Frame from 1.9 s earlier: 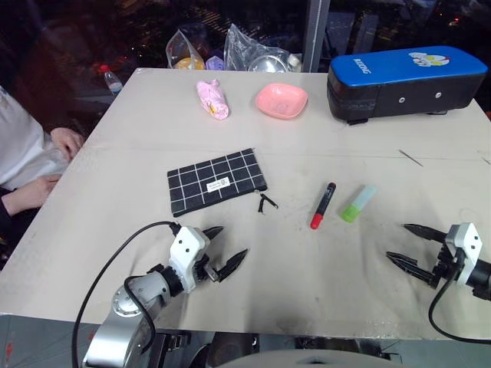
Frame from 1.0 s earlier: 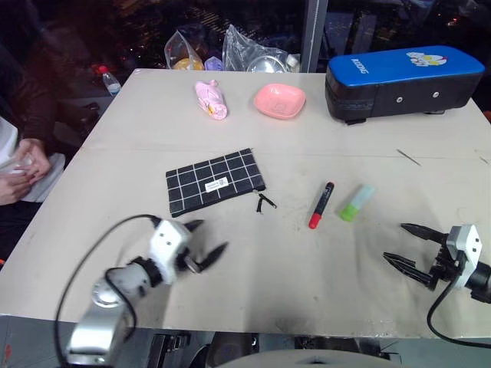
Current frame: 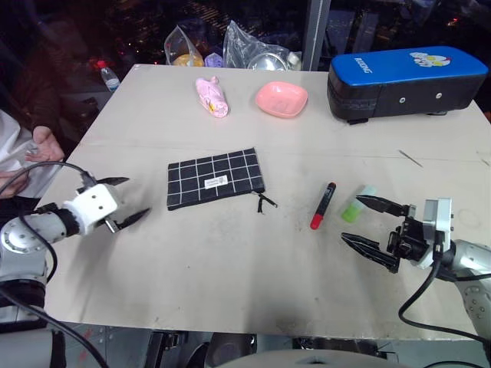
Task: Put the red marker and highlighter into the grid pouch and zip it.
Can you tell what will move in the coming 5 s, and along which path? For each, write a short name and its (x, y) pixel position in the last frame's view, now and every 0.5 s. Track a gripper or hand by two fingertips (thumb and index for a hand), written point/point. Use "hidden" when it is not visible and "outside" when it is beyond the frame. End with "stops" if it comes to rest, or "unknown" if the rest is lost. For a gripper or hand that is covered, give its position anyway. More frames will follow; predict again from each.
black grid pouch: (216, 179) (223, 179) (238, 173) (254, 162) (266, 152) (271, 148) (275, 144) (288, 148) (299, 154) stops
left gripper: (130, 179)/(150, 208) (175, 173)/(186, 205) (205, 167)/(215, 199) (228, 156)/(239, 185) (245, 146)/(254, 170) (252, 146)/(258, 163) (258, 147)/(262, 155) (266, 154)/(270, 160) (273, 163)/(276, 167) stops
right gripper: (355, 196)/(341, 234) (356, 194)/(340, 231) (359, 193)/(341, 229) (362, 189)/(342, 222) (366, 183)/(343, 214) (369, 182)/(345, 210) (373, 180)/(346, 205) (361, 163)/(334, 181) (347, 142)/(321, 154) (336, 141)/(331, 145) (323, 146)/(319, 149)
hand on the right: (36, 141)/(26, 156) (35, 146)/(30, 158) (37, 147)/(32, 158) (39, 147)/(33, 158) (37, 147)/(31, 158) (36, 147)/(31, 158) (36, 148)/(30, 159) (36, 148)/(30, 159) (35, 148)/(30, 159) (30, 151)/(25, 159) (27, 153)/(21, 163)

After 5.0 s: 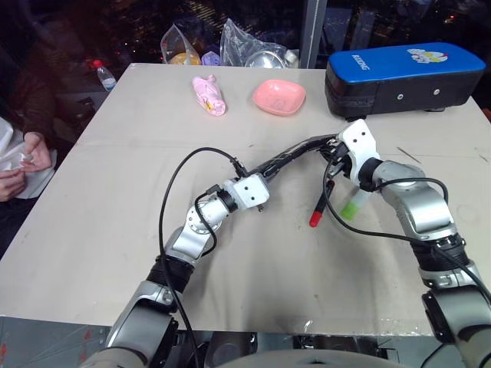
black grid pouch: (297, 155) (300, 155) (303, 156) (306, 154) (309, 153) (309, 153) (301, 149) (294, 145) (285, 138) (282, 136) (286, 141)
red and black marker: (322, 203) (322, 203) (322, 203) (322, 203) (321, 203) (320, 203) (320, 203) (320, 203) (320, 203) (321, 197) (349, 161)
green highlighter: (357, 202) (357, 202) (357, 202) (357, 202) (356, 201) (355, 201) hidden hidden (355, 201) (344, 194) (347, 194)
left gripper: (275, 163)/(278, 167) (278, 164)/(281, 169) (280, 165)/(283, 170) (282, 165)/(285, 169) (282, 163)/(284, 168) (279, 162)/(282, 167) (273, 159)/(276, 164) (267, 156)/(270, 161) (259, 150)/(262, 155) (255, 148)/(259, 153) (258, 153)/(261, 157)
right gripper: (323, 146)/(319, 149) (304, 159)/(301, 162) (286, 172)/(283, 176) (281, 171)/(278, 175) (317, 147)/(313, 151) (329, 151)/(320, 157) (329, 159)/(311, 171) (330, 166)/(303, 185) (328, 195)/(302, 210) (325, 203)/(316, 206) (359, 168)/(353, 175)
hand on the left: (19, 171)/(25, 176) (16, 172)/(22, 177) (13, 174)/(19, 179) stops

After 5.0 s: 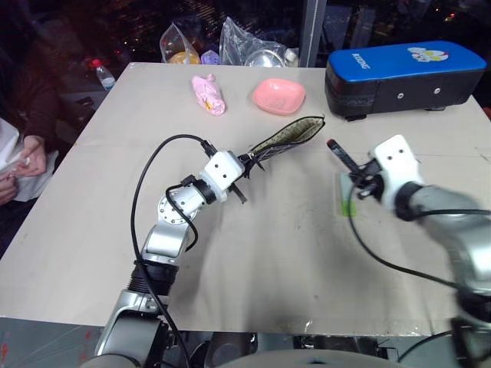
black grid pouch: (286, 141) (306, 154) (315, 158) (307, 151) (297, 144) (298, 145) (313, 151) (321, 149) (323, 156) (322, 150) (319, 149)
red and black marker: (349, 161) (344, 156) (325, 160) hidden hidden hidden hidden hidden hidden hidden hidden
green highlighter: (347, 194) (345, 194) (346, 194) (347, 194) (348, 195) (390, 170) (363, 150) (321, 157) (316, 161) hidden hidden
left gripper: (258, 153)/(261, 157) (279, 163)/(281, 167) (288, 166)/(291, 170) (279, 159)/(281, 163) (269, 153)/(273, 157) (271, 154)/(274, 158) (283, 159)/(286, 164) (295, 164)/(298, 169) (296, 162)/(298, 166) (293, 159)/(296, 164) (291, 158)/(294, 163)
right gripper: (359, 168)/(353, 175) (358, 154)/(356, 162) (338, 149)/(331, 165) (350, 153)/(329, 177) (360, 189)/(334, 203) (404, 178)/(393, 187) (381, 144)/(379, 160) (331, 140)/(335, 163) (349, 146)/(342, 162) (321, 164)/(300, 189) (285, 163)/(269, 177)

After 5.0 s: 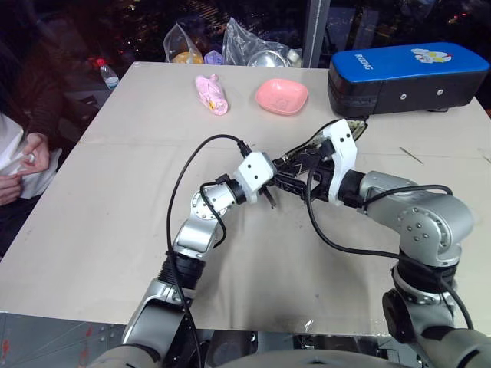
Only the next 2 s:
black grid pouch: (319, 149) (319, 149) (319, 151) (318, 154) (305, 163)
left gripper: (291, 158)/(294, 163) (291, 158)/(294, 163) (291, 158)/(294, 163) (289, 159)/(293, 166) (279, 161)/(287, 176)
right gripper: (285, 163)/(269, 177) (288, 159)/(284, 164) (339, 141)/(337, 145) (381, 133)/(373, 138) (400, 157)/(369, 168)
hand on the left: (18, 176)/(21, 180) (17, 176)/(21, 181) (12, 181)/(15, 185) stops
hand on the right: (25, 152)/(21, 162) (24, 154)/(20, 164) (18, 158)/(16, 167) stops

